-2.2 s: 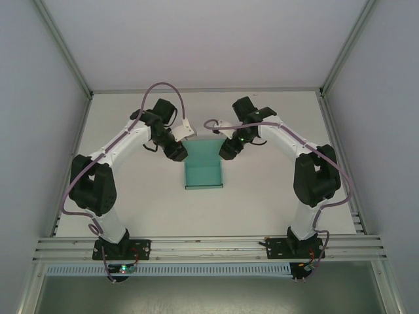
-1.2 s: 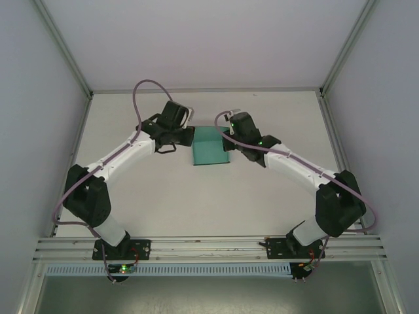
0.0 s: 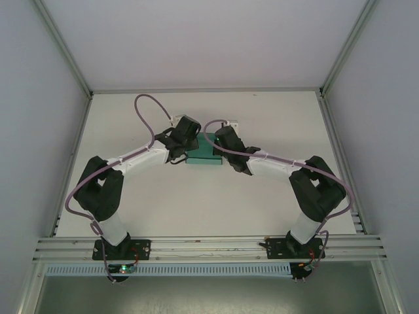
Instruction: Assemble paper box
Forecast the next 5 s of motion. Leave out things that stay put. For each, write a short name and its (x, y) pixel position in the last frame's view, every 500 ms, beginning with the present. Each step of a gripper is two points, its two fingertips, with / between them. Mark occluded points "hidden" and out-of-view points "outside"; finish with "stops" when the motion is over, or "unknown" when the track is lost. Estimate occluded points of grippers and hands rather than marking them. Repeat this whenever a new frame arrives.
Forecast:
teal paper box: (204, 148) (203, 158) (202, 161) (202, 161) (202, 162) (203, 174) (203, 177) (203, 177) (201, 178) (198, 177) (197, 175)
robot's left gripper: (188, 139)/(189, 139) (187, 151)/(188, 151) (172, 161)/(193, 160) (163, 138)/(185, 131) (179, 148)/(194, 144) (184, 159)/(194, 156) (183, 161)/(194, 158) (183, 160)/(194, 159) (181, 155)/(193, 153) (168, 167)/(183, 164) (173, 179)/(184, 174)
robot's right gripper: (220, 140)/(221, 140) (221, 151)/(221, 151) (221, 155)/(222, 155) (221, 159)/(222, 159) (218, 167)/(222, 165) (222, 177)/(236, 171) (223, 176)/(239, 167) (213, 138)/(232, 133) (218, 174)/(233, 170) (213, 174)/(227, 172) (210, 177)/(223, 176)

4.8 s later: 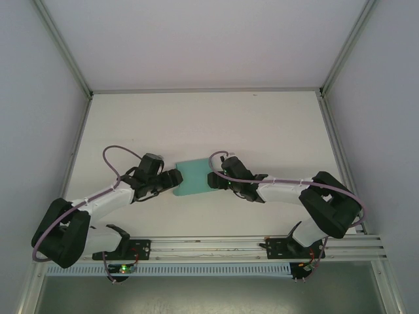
teal paper box: (196, 177) (198, 173) (199, 168) (200, 166) (200, 163) (219, 164) (227, 167) (229, 165) (230, 162) (219, 166) (211, 173)
robot's left gripper: (168, 182)/(180, 177) (180, 172)/(185, 169) (181, 168)/(183, 167) (183, 168)/(183, 167) (175, 162)/(185, 156) (187, 154)/(204, 172) (207, 162)/(217, 186) (213, 161)/(218, 179) (216, 163)/(219, 175) (201, 165)/(204, 174) (196, 173)/(199, 181)
robot's right gripper: (210, 177)/(224, 175) (211, 176)/(224, 175) (212, 167)/(230, 168) (205, 158)/(216, 163) (206, 155)/(210, 158) (226, 156)/(230, 163) (234, 159)/(237, 168) (234, 162)/(237, 171) (230, 154)/(237, 176) (250, 136)/(264, 148) (229, 151)/(245, 139)

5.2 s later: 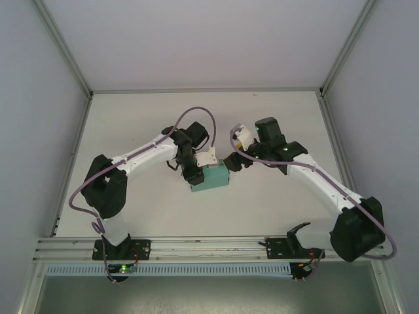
teal paper box: (209, 175) (209, 175) (209, 175) (211, 177) (211, 178) (207, 179) (204, 179) (203, 180) (202, 179) (198, 179) (196, 178)
robot's left gripper: (197, 173)/(200, 181) (197, 173)/(200, 181) (197, 173)/(200, 181) (200, 174)/(202, 182) (199, 174)/(203, 182) (198, 171)/(204, 184) (199, 173)/(203, 181) (198, 171)/(204, 182) (193, 157)/(206, 176) (165, 168)/(181, 178) (172, 168)/(180, 172)
robot's right gripper: (225, 159)/(236, 146) (227, 165)/(233, 157) (228, 161)/(229, 161) (230, 164)/(231, 164) (230, 167)/(230, 167) (227, 168)/(227, 168) (226, 169)/(226, 169) (224, 172)/(224, 172) (224, 172)/(224, 172) (218, 169)/(219, 169) (217, 169)/(217, 169)

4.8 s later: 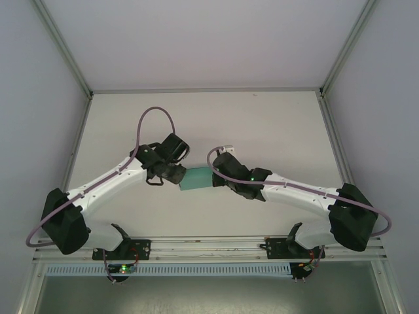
teal paper box: (196, 179) (196, 177) (196, 177) (196, 178) (196, 177) (196, 176) (197, 169) stops
robot's left gripper: (171, 167)/(180, 172) (174, 169)/(177, 170) (176, 169)/(176, 169) (177, 172)/(177, 172) (177, 171)/(177, 171) (177, 179)/(178, 179) (178, 177)/(178, 177) stops
robot's right gripper: (217, 170)/(217, 169) (217, 170)/(217, 170) (216, 170)/(217, 170) (216, 170)/(216, 170) (215, 169)/(215, 169) (215, 170)/(215, 170) (210, 172)/(223, 166) (213, 149)/(227, 144) (209, 151)/(218, 143) (213, 152)/(217, 148) (212, 154)/(212, 154)

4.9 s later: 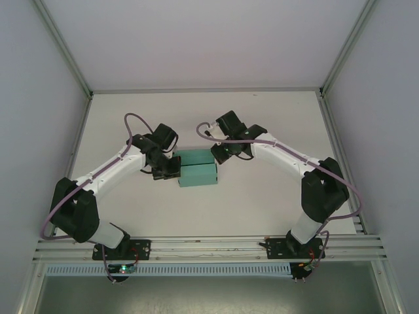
teal paper box: (197, 167) (196, 173) (196, 172) (197, 172) (198, 172) (197, 173) (190, 176) (189, 176) (188, 177) stops
robot's left gripper: (178, 175)/(178, 175) (176, 174)/(176, 174) (176, 173)/(177, 173) (178, 172)/(178, 172) (179, 170)/(180, 170) (179, 172)/(180, 171) (161, 173)/(173, 172) (161, 169)/(170, 171) (166, 167)/(166, 167) (168, 173)/(168, 173) (170, 177)/(170, 177)
robot's right gripper: (214, 152)/(214, 152) (214, 165)/(214, 165) (215, 164)/(215, 164) (215, 163)/(215, 163) (217, 169)/(217, 169) (217, 167)/(217, 167) (209, 166)/(209, 166) stops

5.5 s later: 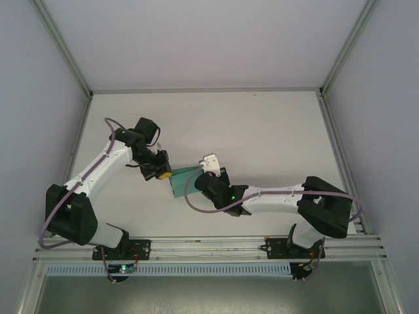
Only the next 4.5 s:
robot's left gripper: (170, 174)/(170, 174) (171, 178)/(171, 178) (174, 185)/(174, 185) (175, 183)/(175, 183) (176, 182)/(176, 182) (170, 180)/(174, 179) (166, 172)/(173, 168) (171, 176)/(176, 173) (171, 176)/(177, 173) (163, 180)/(173, 174)
robot's right gripper: (207, 168)/(207, 168) (207, 168)/(207, 168) (209, 172)/(209, 172) (208, 170)/(219, 165) (204, 156)/(218, 151) (205, 163)/(215, 161) (204, 163)/(214, 162) (205, 164)/(214, 162) (207, 164)/(217, 161) (205, 167)/(214, 164)

